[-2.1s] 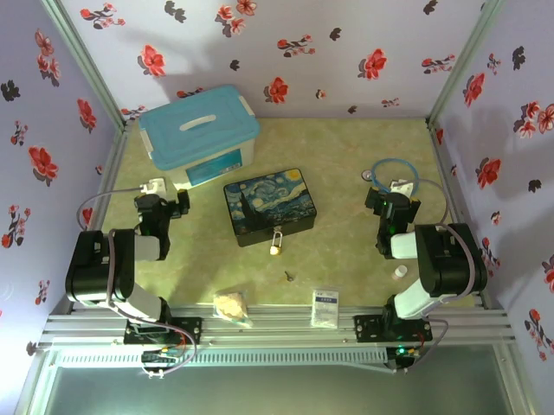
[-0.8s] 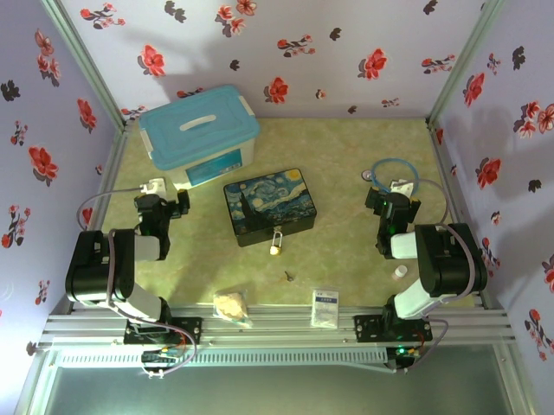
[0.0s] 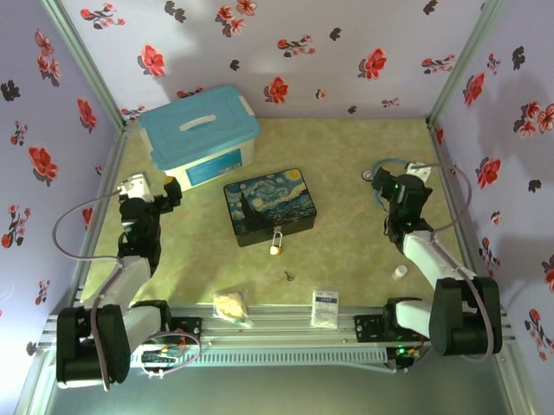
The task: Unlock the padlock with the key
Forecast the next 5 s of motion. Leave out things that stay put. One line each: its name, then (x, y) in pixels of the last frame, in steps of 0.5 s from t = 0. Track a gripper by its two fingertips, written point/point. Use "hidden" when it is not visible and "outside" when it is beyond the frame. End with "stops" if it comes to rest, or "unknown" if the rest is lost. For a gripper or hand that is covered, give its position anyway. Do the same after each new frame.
small metal key: (289, 277) (289, 277) (289, 277) (289, 277) hidden hidden (288, 276) hidden (282, 248) (271, 245) (271, 245)
robot's left gripper: (138, 186)/(169, 178) (180, 201)/(204, 196) (220, 231)/(243, 230) (232, 244)/(256, 243) (231, 243)/(255, 240) (231, 243)/(255, 239) (239, 246)/(260, 242) (250, 250)/(263, 236) (266, 244)/(267, 222) (274, 234)/(268, 214) (269, 232)/(265, 219)
robot's right gripper: (387, 171)/(416, 184) (336, 197)/(364, 202) (302, 254)/(327, 248) (289, 279)/(305, 271) (288, 278)/(297, 273) (287, 275)/(289, 275) (294, 268)/(295, 268) (291, 250)/(292, 249) (279, 228)/(279, 228) (262, 224)/(263, 224) (270, 230)/(270, 229)

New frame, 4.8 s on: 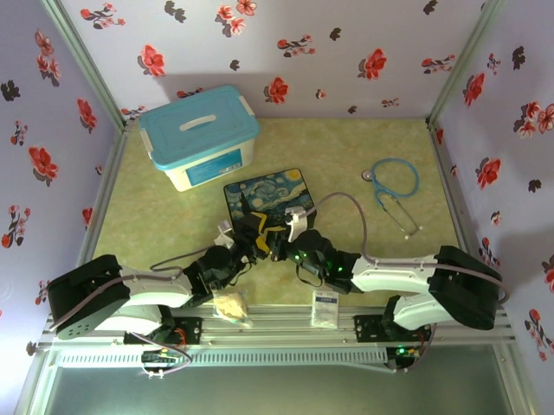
small metal key: (270, 246) (272, 243) (274, 239) (275, 230) (273, 224) (270, 220) (269, 219) (269, 221) (279, 222) (300, 232) (309, 238)
robot's left gripper: (271, 232)/(266, 216) (268, 229)/(266, 222) (268, 227)/(268, 225) (273, 223)/(273, 223) (270, 208)/(270, 208) (272, 206)/(272, 206) (271, 205)/(271, 205) (267, 207)/(267, 207) (251, 220)/(266, 212) (265, 236)/(285, 235) (265, 246)/(283, 248)
robot's right gripper: (267, 230)/(268, 230) (271, 231)/(272, 231) (276, 230)/(276, 230) (276, 228)/(295, 225) (276, 226)/(281, 224) (270, 223)/(271, 222) (272, 220)/(272, 220) (272, 221)/(272, 221) (280, 223)/(281, 223) (307, 236)/(307, 236) (312, 240)/(313, 240)

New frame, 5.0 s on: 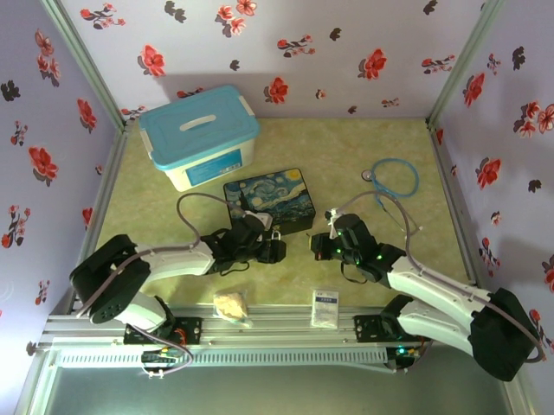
Starry Night tin box: (270, 207) (270, 207) (270, 207) (268, 205) (266, 203) (264, 200) stops
brass padlock: (276, 244) (276, 244) (275, 243) (274, 241) (273, 239) (272, 235) (274, 234) stops
small metal key: (309, 238) (312, 241) (312, 243) (306, 247) (298, 250) (292, 249) (290, 246) (288, 243) stops
robot's left gripper: (265, 246)/(283, 248) (269, 246)/(281, 248) (274, 247)/(281, 248) (278, 247)/(280, 247) (278, 244)/(280, 243) (277, 239)/(279, 238) (281, 235)/(282, 234) stops
robot's right gripper: (312, 240)/(313, 240) (314, 243)/(314, 243) (314, 245)/(315, 245) (309, 248)/(310, 248) (299, 251)/(299, 251) (294, 252)/(294, 252) (290, 247)/(291, 248) (290, 244)/(290, 244) stops

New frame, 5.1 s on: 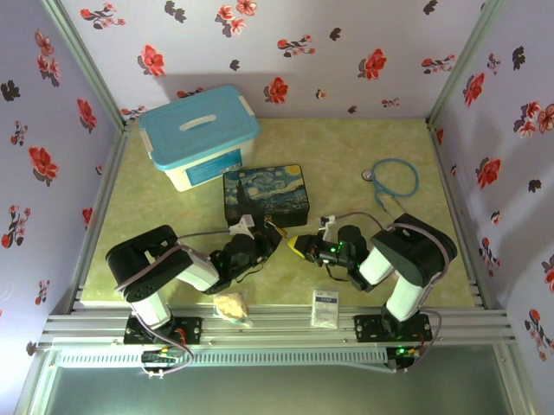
small metal key: (287, 239) (290, 236) (290, 233) (292, 234) (293, 234) (293, 239) (293, 244) (293, 248) (291, 249) (290, 250) (287, 251)
robot's left gripper: (282, 234)/(283, 233) (285, 232)/(286, 230) (286, 230)/(287, 228) (289, 231)/(290, 229) (290, 230)/(291, 229) (288, 229)/(289, 228) (287, 240)/(288, 239) (285, 243)/(286, 241) stops
robot's right gripper: (290, 242)/(290, 242) (293, 238)/(293, 238) (291, 233)/(291, 234) (294, 233)/(294, 233) (295, 233)/(295, 233) (294, 230)/(294, 231) (299, 226)/(307, 233) (300, 252)/(311, 245) (289, 258)/(297, 249) (288, 251)/(292, 246) (286, 253)/(288, 251)

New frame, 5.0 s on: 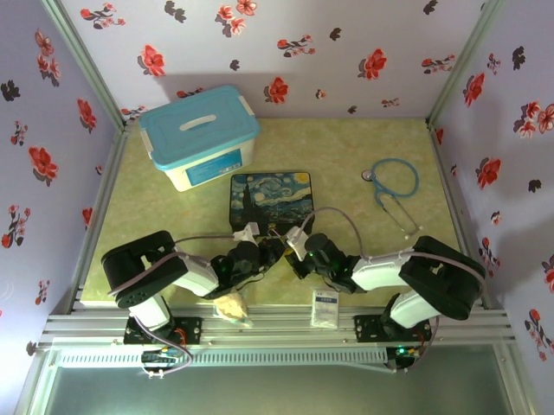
Starry Night tin box: (272, 204) (267, 204) (264, 202) (266, 200) (265, 198) (262, 200) (262, 199) (260, 199) (258, 200) stops
brass padlock: (279, 239) (271, 241) (264, 241) (261, 240) hidden hidden hidden hidden hidden hidden hidden
small metal key: (287, 251) (279, 253) (272, 254) hidden hidden hidden hidden hidden hidden hidden hidden
robot's left gripper: (285, 245)/(286, 244) (273, 247)/(275, 246) (269, 245)/(271, 244) (266, 245)/(268, 244) (262, 244)/(264, 244) (258, 245)/(260, 245) (257, 244)/(261, 243) (256, 245)/(264, 245) (251, 248)/(256, 248) (247, 249)/(255, 250) (248, 256)/(254, 258)
robot's right gripper: (286, 253)/(288, 251) (283, 251)/(290, 245) (292, 241)/(300, 237) (298, 241)/(306, 238) (300, 240)/(308, 237) (301, 242)/(308, 239) stops

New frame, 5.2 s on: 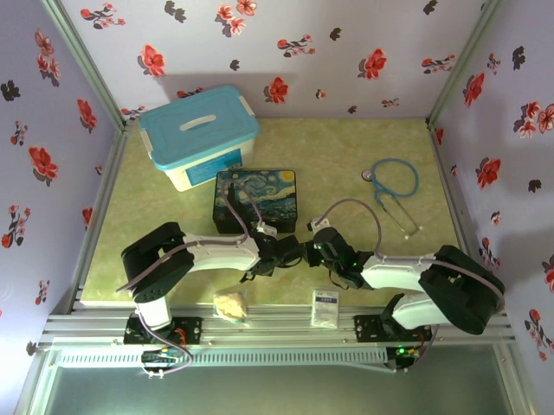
Starry Night tin box: (255, 201) (255, 201) (255, 201) (255, 201) (255, 201) (255, 201) (257, 199) (259, 196) (262, 194) (265, 192) (268, 191)
brass padlock: hidden hidden (255, 243) (255, 243) (255, 243) (255, 243) (256, 238) (257, 232) (259, 229) (263, 226) (267, 224)
small metal key: hidden hidden (253, 258) (253, 258) (253, 258) (253, 258) (250, 252) (247, 247) (248, 242) (251, 238) (255, 233)
robot's left gripper: (250, 256)/(257, 258) (248, 246)/(267, 251) (218, 239)/(245, 234) (215, 244)/(239, 235) (214, 247)/(238, 237) (212, 247)/(236, 237) (205, 212)/(231, 204) (216, 204)/(235, 202) (219, 201)/(235, 201) (222, 200)/(236, 201) (225, 197)/(238, 198)
robot's right gripper: (304, 244)/(310, 242) (301, 243)/(315, 240) (268, 247)/(293, 239) (253, 250)/(268, 246) (251, 249)/(263, 246) (253, 249)/(258, 247) (256, 244)/(258, 245) (249, 238)/(251, 239) (252, 232)/(252, 233) (254, 226)/(255, 228) (261, 225)/(262, 226)

